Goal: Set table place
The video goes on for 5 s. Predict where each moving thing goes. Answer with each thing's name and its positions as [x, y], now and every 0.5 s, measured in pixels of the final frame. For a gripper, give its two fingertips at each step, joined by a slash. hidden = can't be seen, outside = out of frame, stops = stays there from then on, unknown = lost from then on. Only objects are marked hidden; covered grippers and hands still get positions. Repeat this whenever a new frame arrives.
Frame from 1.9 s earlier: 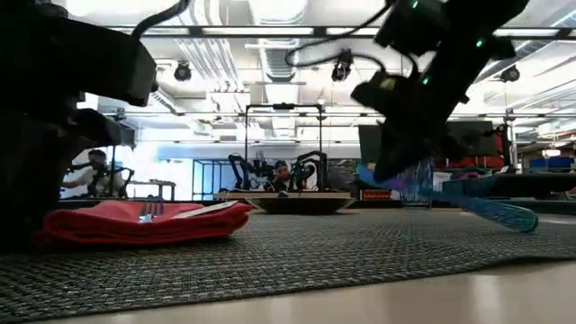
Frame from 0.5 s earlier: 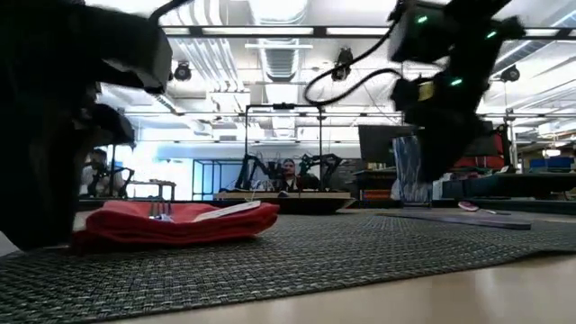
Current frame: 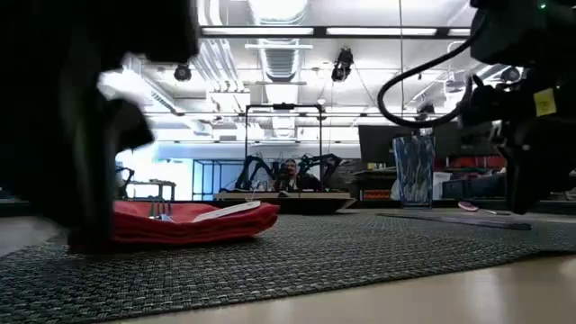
gray woven placemat: [275, 248] [284, 245] stops
red folded napkin: [174, 224] [146, 221] [124, 221] [114, 221] stops
iridescent table knife: [457, 221] [470, 224] [481, 230] stops
iridescent spoon: [481, 209] [481, 209] [481, 209] [481, 209] [480, 209] [478, 210] [483, 195] [489, 176] [506, 186] [499, 208] [498, 217]
left gripper: [90, 247]/[105, 245] [25, 257]/[50, 252] [7, 237]/[17, 234] [30, 188]/[43, 186] [35, 184]/[49, 181] [40, 179]/[54, 176] [45, 177]/[60, 174] [50, 176]/[66, 172] [99, 167]/[110, 165] [104, 167]/[116, 162] [106, 159]/[118, 156]
right gripper: [521, 214]/[511, 209] [545, 229]/[533, 224] [557, 209]/[548, 206] [490, 146]/[481, 142] [484, 176]/[476, 173] [478, 206]/[472, 204] [480, 196]/[473, 194] [484, 176]/[476, 173] [497, 190]/[490, 186] [486, 212]/[478, 207] [482, 181]/[462, 175]

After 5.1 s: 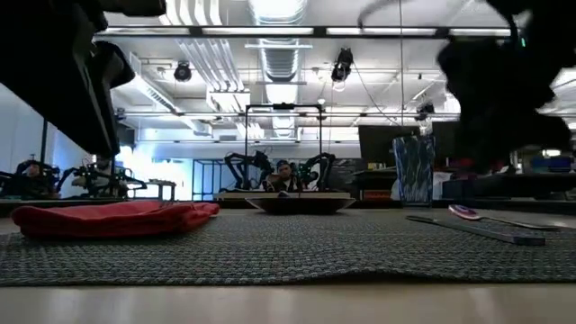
black plate: [301, 205] [301, 205] [299, 205] [292, 204] [297, 196] [317, 165] [324, 146] [330, 161] [327, 173] [322, 184] [319, 207]
left gripper: [107, 157]/[118, 155] [200, 111]/[208, 107] [201, 107]/[209, 103] [188, 102]/[197, 98] [181, 102]/[189, 98] [148, 102]/[156, 98] [114, 98]/[123, 94] [98, 95]/[108, 91] stops
right gripper: [481, 175]/[459, 168] [382, 140]/[376, 136] [347, 199]/[337, 188] [325, 207]/[316, 197] [334, 196]/[323, 187] [348, 150]/[338, 142] [360, 121]/[350, 113] [366, 135]/[355, 126] [365, 152]/[352, 142] [363, 169]/[347, 159] [372, 144]/[353, 144]

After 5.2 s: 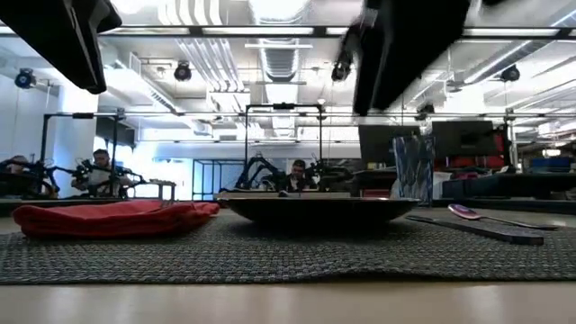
blue textured drinking glass: [415, 172] [415, 172] [415, 172] [415, 171] [412, 158] [407, 157] [407, 167] stops
left gripper: [95, 94]/[105, 90] [97, 94]/[107, 90] [97, 95]/[107, 92] [97, 97]/[107, 94] [98, 97]/[108, 94] [99, 97]/[108, 93] [99, 97]/[109, 93] [98, 102]/[109, 98] [131, 125]/[141, 120] [185, 176]/[196, 171] [185, 220]/[197, 216]
right gripper: [381, 110]/[360, 115] [387, 97]/[380, 95] [400, 121]/[396, 117] [412, 148]/[409, 145] [412, 139]/[410, 135] [410, 136]/[407, 132] [408, 142]/[408, 138] [404, 109]/[408, 105] [408, 76]/[407, 71] [419, 147]/[409, 142] [423, 228]/[409, 222]

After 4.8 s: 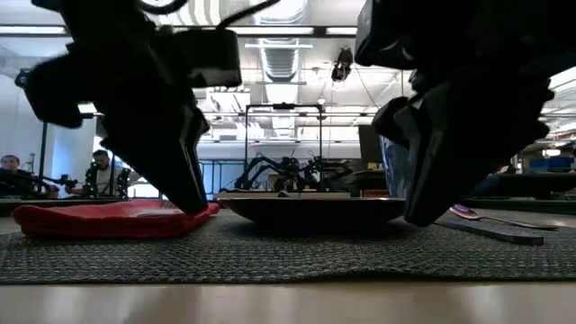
left gripper: [193, 214]/[206, 210] [173, 229]/[184, 225] [185, 164]/[195, 161] [189, 86]/[195, 82] [180, 72]/[185, 67] [170, 73]/[174, 67] [169, 78]/[173, 71] [162, 85]/[166, 78] [151, 91]/[154, 85] [144, 88]/[148, 82] [146, 96]/[150, 90]
right gripper: [421, 227]/[407, 221] [426, 230]/[411, 224] [415, 184]/[404, 180] [369, 60]/[363, 56] [393, 56]/[389, 51] [439, 63]/[435, 57] [451, 79]/[447, 73] [456, 91]/[452, 84] stops

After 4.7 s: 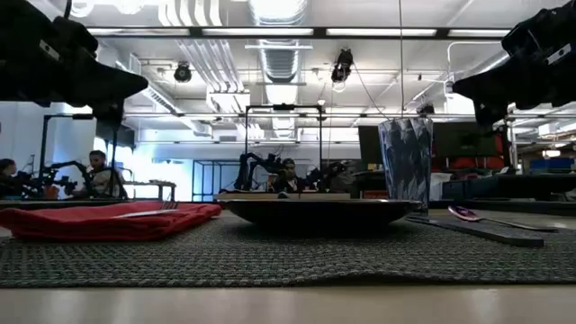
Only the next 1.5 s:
left gripper: [145, 87]/[148, 82] [147, 102]/[151, 95] [149, 119]/[153, 113] [149, 132]/[152, 127]

